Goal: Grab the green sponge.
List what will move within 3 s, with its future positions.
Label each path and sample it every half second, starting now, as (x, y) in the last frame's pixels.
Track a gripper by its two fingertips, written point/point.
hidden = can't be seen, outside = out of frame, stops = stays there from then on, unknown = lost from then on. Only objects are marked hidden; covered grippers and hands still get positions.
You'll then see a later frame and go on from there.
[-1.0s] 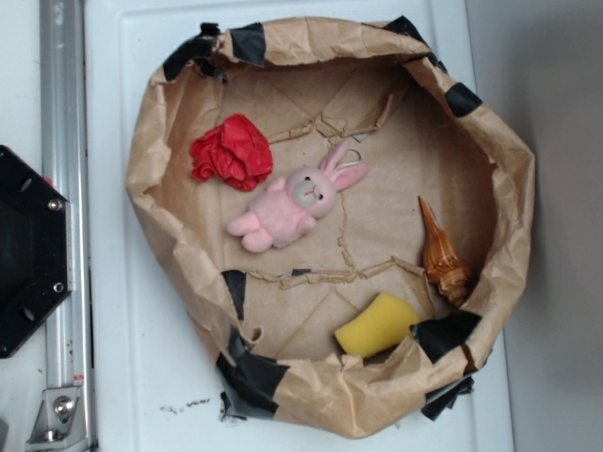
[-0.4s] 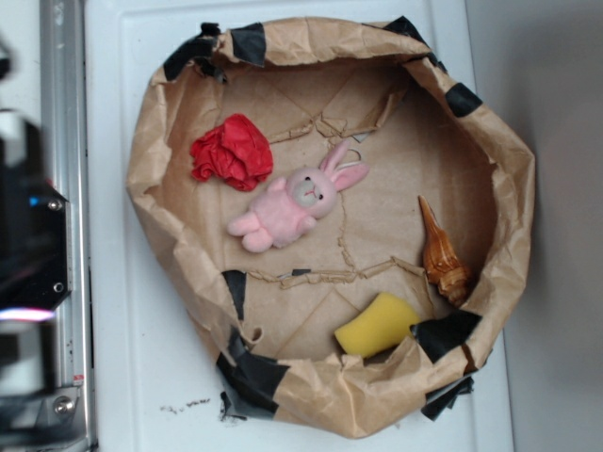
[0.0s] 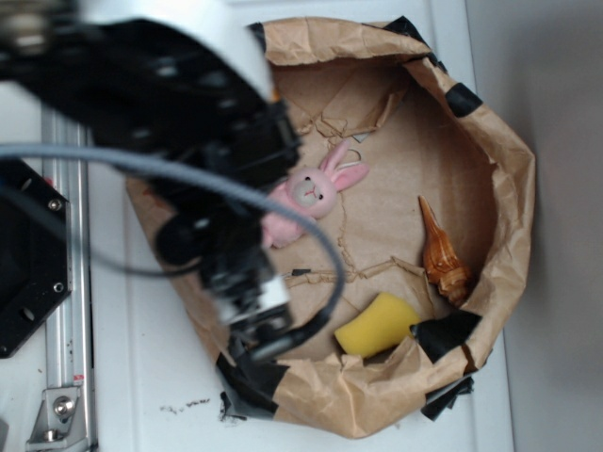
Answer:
black robot gripper: (221, 207)/(292, 179) (299, 230)/(373, 202) (342, 290)/(411, 262) (359, 319)/(426, 295) (356, 292)/(422, 276) (349, 251)/(415, 245) (344, 226)/(410, 226)

